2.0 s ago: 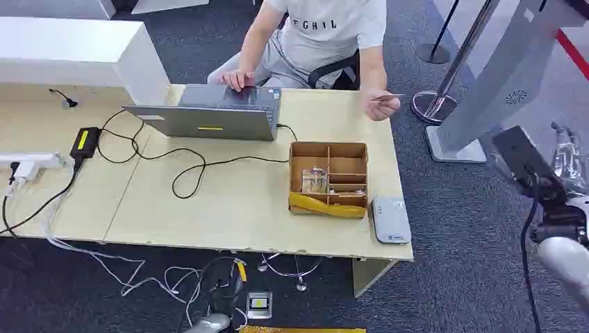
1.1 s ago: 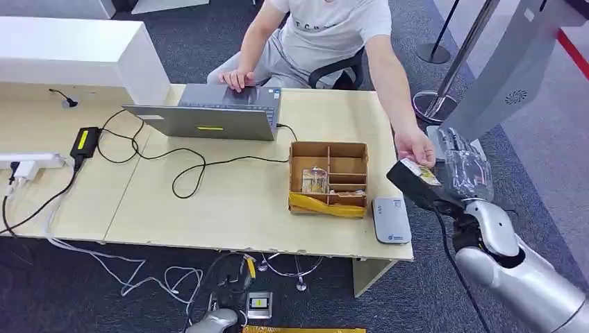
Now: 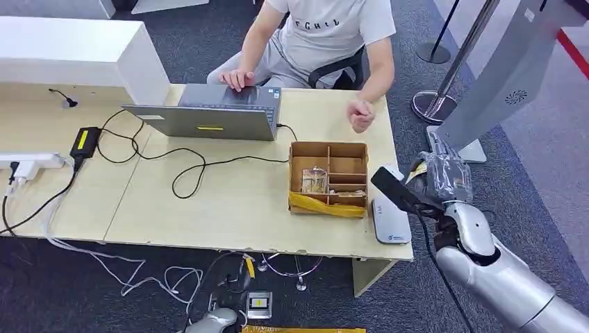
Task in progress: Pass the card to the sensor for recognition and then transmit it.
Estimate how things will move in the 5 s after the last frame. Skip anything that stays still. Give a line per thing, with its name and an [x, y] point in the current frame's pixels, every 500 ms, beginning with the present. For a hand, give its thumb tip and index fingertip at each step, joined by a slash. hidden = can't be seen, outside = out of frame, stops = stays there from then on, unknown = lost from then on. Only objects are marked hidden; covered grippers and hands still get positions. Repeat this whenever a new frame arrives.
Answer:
yellow printed card: [417, 171] [402, 188] [396, 201] [396, 208] [400, 209] [403, 199] [404, 163] [394, 134] [370, 137] [364, 132] [330, 86]
right robot hand: [410, 176]/[415, 164] [397, 194]/[397, 184] [393, 206]/[392, 198] [393, 213]/[392, 204] [396, 214]/[397, 205] [399, 204]/[399, 194] [399, 169]/[399, 158] [390, 143]/[390, 130] [368, 147]/[369, 135] [364, 155]/[371, 140] [354, 156]/[382, 114]
left robot hand: [246, 277]/[235, 260] [243, 275]/[232, 259] [240, 274]/[229, 257] [238, 273]/[227, 256] [236, 272]/[224, 256] [235, 271]/[223, 256] [239, 271]/[227, 255] [248, 270]/[236, 254] [257, 269]/[245, 252] stops
human hand on the right: [366, 114]/[353, 116] [317, 102]/[313, 108] [305, 99]/[303, 106] [304, 98]/[302, 106] [303, 98]/[301, 106] [303, 98]/[301, 105] [307, 95]/[305, 103] [325, 101]/[326, 110] [355, 125]/[364, 136] [369, 128]/[375, 132] [333, 83]/[333, 88]

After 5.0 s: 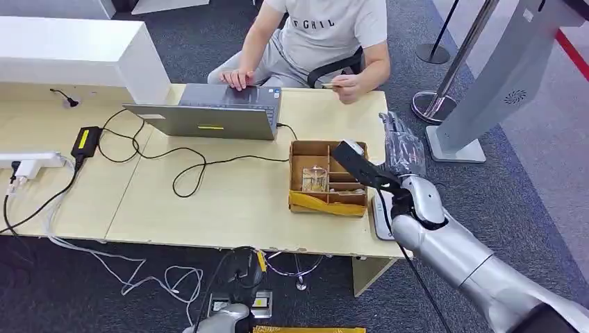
yellow printed card: [330, 86] [316, 112] [314, 119] [312, 119] [311, 120] [311, 120] [311, 120] [308, 119] stops
right robot hand: [354, 156]/[382, 114] [364, 170]/[394, 131] [364, 178]/[393, 139] [357, 192]/[384, 151] [346, 202]/[371, 159] [335, 206]/[358, 160] [331, 207]/[352, 159] [353, 200]/[364, 177] [364, 203]/[371, 187] [364, 202]/[374, 174] [361, 198]/[376, 155]
left robot hand: [257, 270]/[245, 254] [248, 298]/[237, 283] [242, 304]/[229, 291] [243, 304]/[231, 289] [244, 303]/[231, 289] [245, 303]/[232, 288] [245, 302]/[233, 287] outside outside outside outside
human hand on the right: [333, 83]/[333, 88] [317, 105]/[320, 110] [319, 113]/[324, 119] [316, 114]/[322, 118] [315, 114]/[321, 118] [314, 114]/[320, 118] [314, 114]/[320, 118] [311, 113]/[317, 118] stops

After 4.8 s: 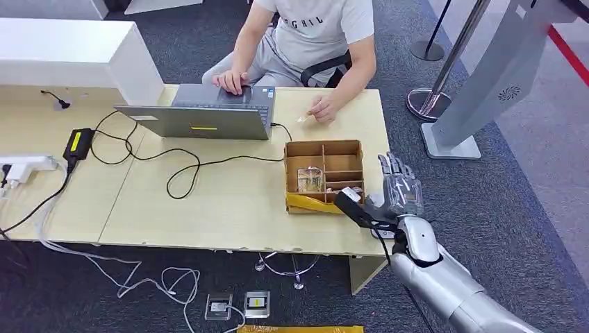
tan card: [344, 190] [339, 191] [334, 191] [330, 191] [330, 191] [330, 191] [329, 191] [327, 191] [327, 188] [334, 177] [341, 166]
cardboard box with dividers: [325, 177] [321, 176] [317, 175] [314, 175] [314, 175] [314, 175] [313, 178] [313, 180] stops
right robot hand: [364, 198]/[380, 155] [355, 198]/[370, 154] [345, 198]/[360, 154] [334, 200]/[349, 154] [322, 207]/[335, 160] [320, 205]/[333, 163] [322, 202]/[332, 171] [325, 199]/[330, 179] [328, 195]/[331, 183] [336, 183]/[339, 171] [344, 172]/[346, 159]
human hand on the right: [308, 113]/[315, 117] [307, 113]/[314, 117] [306, 114]/[313, 118] [304, 113]/[309, 118] [300, 110]/[299, 117] [302, 110]/[299, 117] [301, 110]/[299, 116] [301, 110]/[299, 116] [304, 109]/[302, 115] [317, 103]/[317, 111] [330, 96]/[332, 107]

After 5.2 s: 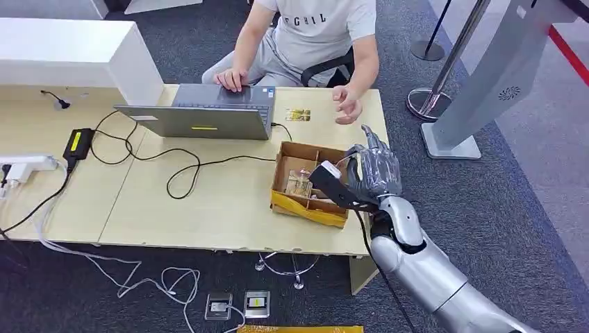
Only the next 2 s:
tan card: [344, 161] [356, 136] [358, 128] [335, 104] [321, 89]
right robot hand: [348, 166]/[349, 153] [360, 141]/[362, 127] [361, 137]/[361, 124] [352, 146]/[368, 109] [346, 151]/[372, 99]
human hand on the right: [334, 97]/[338, 109] [344, 105]/[348, 123] [351, 120]/[358, 128] [336, 99]/[337, 107] [328, 86]/[325, 95]

